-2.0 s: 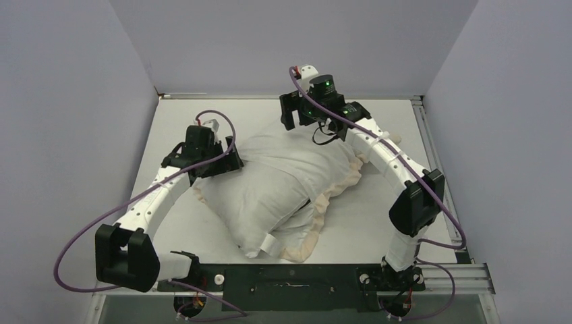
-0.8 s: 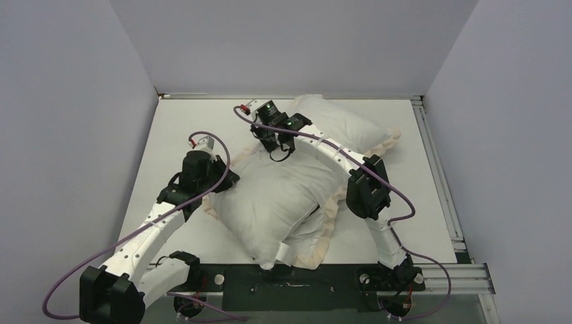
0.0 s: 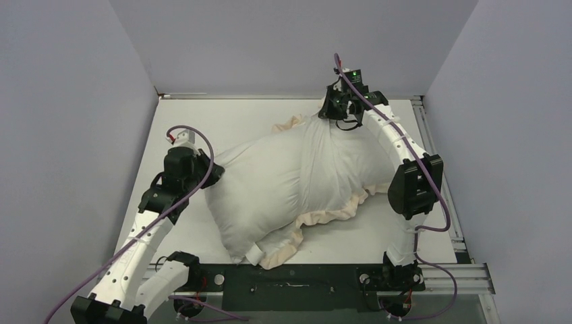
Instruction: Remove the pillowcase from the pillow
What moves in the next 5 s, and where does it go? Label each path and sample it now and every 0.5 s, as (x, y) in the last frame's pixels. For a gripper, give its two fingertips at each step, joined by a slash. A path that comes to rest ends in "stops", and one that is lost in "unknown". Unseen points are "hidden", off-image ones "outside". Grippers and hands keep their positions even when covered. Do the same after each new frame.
white pillow: (295, 183) (278, 178) (272, 176) (271, 176) (270, 176) (270, 175) (267, 172) (257, 174) (258, 185) (258, 187) (265, 193)
pillowcase with cream ruffle: (327, 179) (312, 169) (307, 166) (304, 166) (303, 165) (303, 164) (300, 160) (292, 155) (294, 160) (296, 161) (302, 161)
robot's left gripper: (220, 170)/(220, 170) (202, 152)/(203, 151) (215, 157)/(240, 157) (239, 183)/(265, 192) (249, 188)/(262, 192) (256, 186)/(256, 186) (241, 170)/(241, 170) (225, 165)/(226, 165) (210, 168)/(230, 169) (211, 153)/(233, 145) (240, 163)/(250, 158)
robot's right gripper: (320, 114)/(320, 114) (298, 100)/(306, 101) (300, 114)/(318, 113) (299, 162)/(319, 155) (297, 187)/(316, 176) (291, 202)/(309, 192) (298, 174)/(298, 173) (329, 146)/(329, 146) (334, 142)/(348, 141) (321, 131)/(344, 125) (291, 132)/(315, 120)

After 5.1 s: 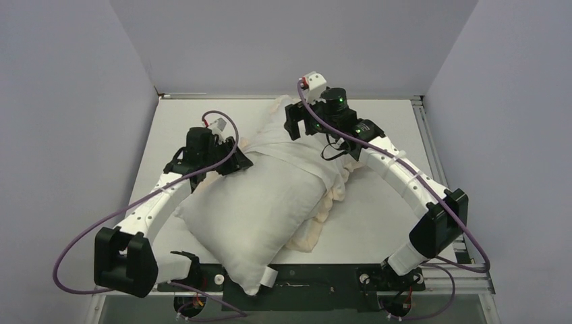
white pillow: (267, 194) (271, 206) (271, 206) (268, 204) (259, 186) (255, 178) (255, 178) (253, 178) (251, 178) (238, 173) (210, 176)
pillowcase with cream ruffle: (303, 161) (314, 170) (315, 171) (315, 176) (316, 167) (303, 165) (303, 165) (301, 165) (298, 165) (286, 161) (262, 169)
robot's left gripper: (246, 166)/(252, 164) (252, 173)/(253, 173) (251, 175)/(251, 175) (244, 169)/(244, 169) (226, 152)/(226, 152) (215, 152)/(237, 151) (247, 162)/(273, 173) (253, 171)/(276, 181) (262, 175)/(262, 175) (243, 167)/(243, 167) (202, 170)/(202, 170)
robot's right gripper: (284, 126)/(307, 114) (251, 148)/(268, 130) (259, 148)/(260, 147) (290, 120)/(290, 120) (305, 108)/(306, 108) (310, 106)/(323, 105) (303, 132)/(325, 129) (303, 169)/(324, 160) (309, 178)/(318, 173) (321, 162)/(321, 162) (362, 136)/(362, 136)

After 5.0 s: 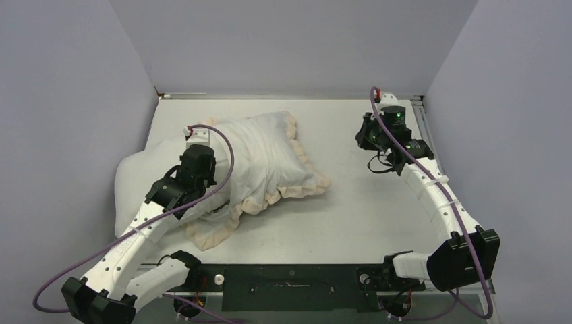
white pillow: (208, 176) (208, 177) (206, 177) (214, 177) (234, 179) (229, 188) (229, 188) (229, 190) (230, 196) (231, 201) (234, 198)
pillowcase with cream ruffle: (260, 169) (258, 170) (254, 169) (264, 166) (289, 164) (288, 175) (288, 175) (288, 177) (291, 186) (292, 192) (297, 190)
robot's left gripper: (204, 171)/(204, 171) (213, 173)/(213, 173) (215, 173)/(215, 173) (212, 169)/(212, 169) (220, 165)/(220, 165) (221, 178)/(222, 178) (211, 165)/(236, 170) (217, 139)/(243, 139) (231, 160)/(243, 159) (236, 169)/(236, 169) (232, 169)/(232, 169)
robot's right gripper: (356, 137)/(356, 137) (276, 173)/(288, 168) (264, 186)/(271, 183) (293, 155)/(293, 155) (337, 139)/(337, 139) (340, 156)/(353, 157) (300, 135)/(320, 128) (279, 138)/(299, 129) (262, 134)/(284, 121) (257, 151)/(269, 141) (284, 132)/(284, 132)

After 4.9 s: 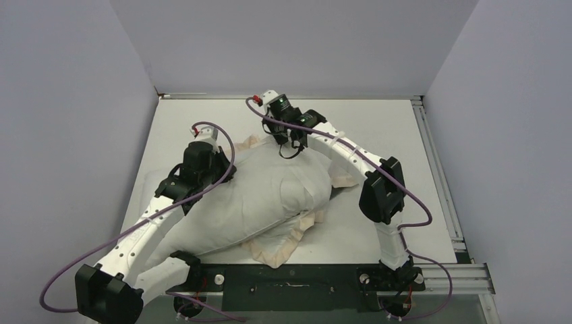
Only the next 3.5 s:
white pillow: (232, 200) (247, 187) (208, 186) stops
pillowcase with cream ruffle: (294, 192) (319, 179) (348, 165) (364, 154) (354, 174) (348, 188) stops
robot's left gripper: (233, 169)/(233, 169) (226, 167)/(226, 167) (202, 164)/(202, 164) (194, 160)/(194, 160) (194, 162)/(201, 159) (179, 175)/(202, 167) (153, 185)/(180, 175) (136, 198)/(162, 183)
robot's right gripper: (278, 135)/(279, 135) (331, 120)/(332, 120) (390, 97)/(390, 97) (395, 89)/(396, 89) (348, 144)/(349, 144) (328, 194)/(334, 194) (341, 171)/(366, 164) (408, 155)/(440, 163)

